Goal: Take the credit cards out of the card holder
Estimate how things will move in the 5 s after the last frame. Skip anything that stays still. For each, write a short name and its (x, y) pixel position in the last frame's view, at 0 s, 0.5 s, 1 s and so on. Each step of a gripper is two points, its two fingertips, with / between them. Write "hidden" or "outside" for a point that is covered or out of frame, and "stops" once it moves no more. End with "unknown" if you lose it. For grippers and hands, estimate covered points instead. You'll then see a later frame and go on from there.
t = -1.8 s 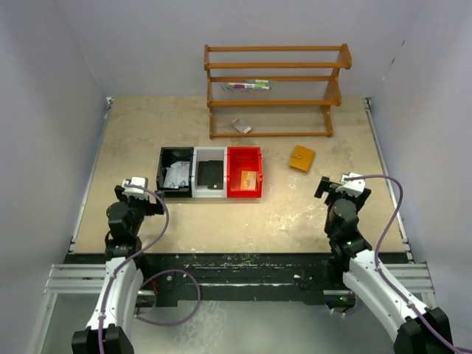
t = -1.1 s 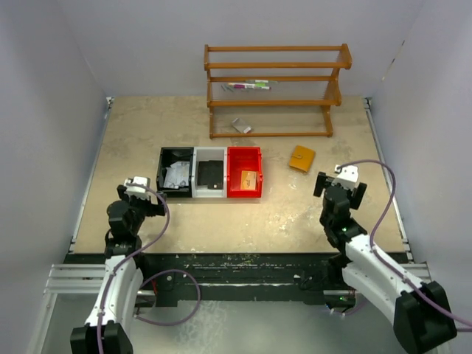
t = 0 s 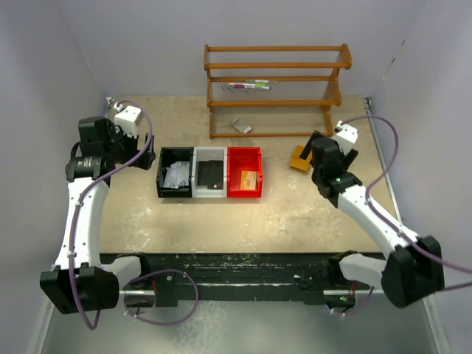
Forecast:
yellow card holder: (302, 159) (302, 159) (301, 160) (301, 160) hidden hidden (271, 160) (280, 176) (282, 180) stops
robot's left gripper: (128, 147)/(154, 155) (128, 149)/(153, 157) (132, 154)/(156, 162) (134, 152)/(158, 161) (134, 151)/(158, 160) (136, 151)/(159, 161) (138, 151)/(162, 159) (144, 150)/(166, 156) (143, 150)/(165, 158) stops
robot's right gripper: (312, 146)/(336, 158) (295, 145)/(317, 154) (288, 158)/(310, 166) (291, 160)/(313, 166) (289, 159)/(309, 164) (288, 164)/(303, 167) (268, 149)/(283, 147) (251, 146)/(269, 142) (276, 167)/(299, 174) (274, 168)/(295, 178) (277, 171)/(298, 181)

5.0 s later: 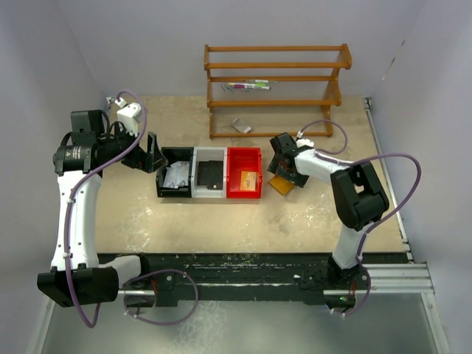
yellow card holder: (282, 182) (283, 181) (251, 157) (210, 144) (182, 150) (176, 153) (170, 151) (167, 150) (164, 150) stops
robot's left gripper: (145, 152)/(167, 160) (145, 151)/(166, 160) (149, 151)/(170, 160) (163, 156)/(179, 160) (167, 156)/(179, 159) (173, 160)/(174, 160) (165, 157)/(167, 158) (163, 157)/(164, 158) stops
robot's right gripper: (278, 171)/(298, 182) (283, 171)/(297, 178) (274, 146)/(289, 153) (202, 131)/(218, 136) (172, 140)/(189, 143) (166, 141)/(186, 145) (186, 143)/(207, 146) (168, 153)/(184, 154) (167, 151)/(179, 152) (169, 152)/(173, 152) (185, 152)/(186, 152)

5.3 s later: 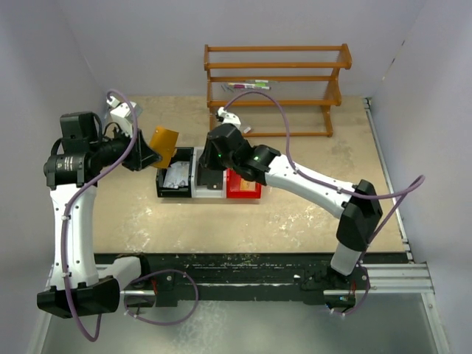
yellow card holder: (163, 148) (167, 148) (167, 148) (169, 150) (171, 153) (174, 155) (180, 159) (180, 166) (176, 169) (171, 171) (171, 167)
robot's left gripper: (158, 154)/(160, 155) (163, 155)/(164, 156) (163, 155)/(164, 156) (164, 158)/(165, 160) (166, 159)/(167, 160) (169, 162)/(170, 163) (150, 149)/(170, 160) (155, 159)/(173, 173) (158, 165)/(175, 185) (151, 161)/(172, 178) (156, 159)/(166, 166)
robot's right gripper: (201, 158)/(207, 158) (197, 151)/(212, 145) (167, 150)/(182, 144) (174, 157)/(181, 155) (182, 160)/(185, 158) (181, 165)/(181, 165) (195, 157)/(195, 157) (196, 160)/(196, 160) (184, 154)/(184, 154) (168, 155)/(168, 155) (171, 154)/(171, 154)

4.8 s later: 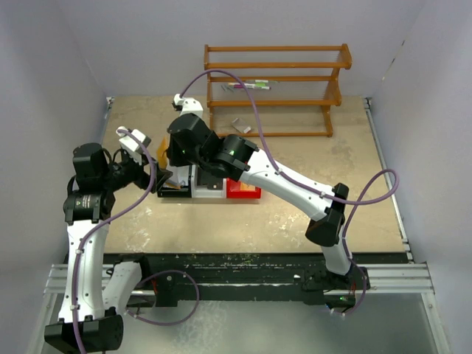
yellow card holder: (172, 164) (170, 170) (178, 167) (187, 165) (195, 163) (195, 163) (195, 165) (195, 169) (198, 174) (193, 179) (187, 184)
gold credit card: hidden hidden hidden hidden hidden hidden (200, 179) (200, 182) (204, 186) (200, 192) (194, 197)
robot's left gripper: (154, 158)/(171, 171) (157, 161)/(161, 163) (168, 162)/(168, 162) (178, 156)/(178, 156) (180, 156)/(180, 156) (180, 157)/(180, 157) (180, 158)/(180, 158) (180, 161)/(180, 161) (179, 162)/(181, 170) (178, 172)/(181, 184) (180, 177)/(180, 178)
robot's right gripper: (168, 152)/(168, 152) (174, 158)/(174, 158) (178, 154)/(193, 152) (219, 171)/(230, 160) (218, 189)/(221, 177) (213, 184)/(215, 173) (207, 168)/(210, 157) (198, 157)/(196, 151) (198, 158)/(198, 158) (199, 160)/(199, 160) (185, 172)/(185, 171)

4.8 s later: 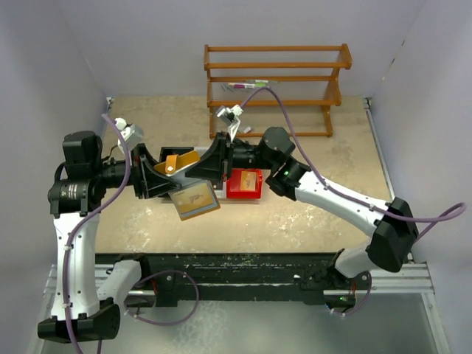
yellow card holder: (187, 185) (187, 183) (187, 182) (186, 177) (184, 162) (184, 149) (185, 149) (184, 148) (183, 158) (186, 158) (188, 153)
gold credit card: (193, 198) (194, 195) (194, 193) (192, 188) (183, 174) (179, 158) (180, 160) (178, 156) (178, 164) (179, 165) (181, 158)
robot's left gripper: (179, 177)/(181, 182) (180, 176)/(180, 176) (181, 176)/(181, 176) (181, 173)/(181, 183) (180, 174)/(183, 187) (182, 172)/(182, 174) (182, 171)/(182, 172) (178, 163)/(179, 163) (177, 175)/(178, 176) (174, 169)/(182, 177) (180, 166)/(181, 171)
robot's right gripper: (186, 171)/(186, 171) (188, 180)/(188, 174) (184, 174)/(184, 169) (181, 162)/(181, 162) (184, 139)/(184, 139) (190, 134)/(190, 134) (192, 137)/(192, 137) (188, 141)/(191, 139) (189, 150)/(189, 148) (194, 152)/(194, 152) (202, 146)/(202, 146)

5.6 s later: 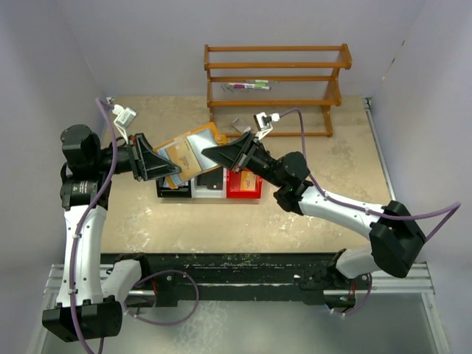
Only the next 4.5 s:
yellow card holder: (189, 155) (190, 153) (184, 158) (187, 163) stops
gold credit card: (184, 159) (183, 157) (178, 161) (182, 168) (183, 169) (182, 168) (185, 168) (190, 169) (191, 167) (226, 158)
robot's left gripper: (180, 166)/(180, 167) (179, 164)/(179, 164) (173, 166)/(174, 167) (178, 173)/(179, 174) (179, 174)/(179, 175) (179, 174)/(179, 175) (179, 175)/(179, 176) (180, 175)/(179, 176) (179, 173)/(179, 174) (178, 171)/(179, 172)
robot's right gripper: (203, 150)/(203, 150) (215, 140)/(219, 141) (202, 137)/(208, 134) (195, 168)/(197, 165) (193, 168)/(193, 167) (191, 164)/(191, 164) (195, 169)/(195, 169) (203, 167)/(203, 167) (196, 169)/(196, 168) (235, 155)/(235, 155)

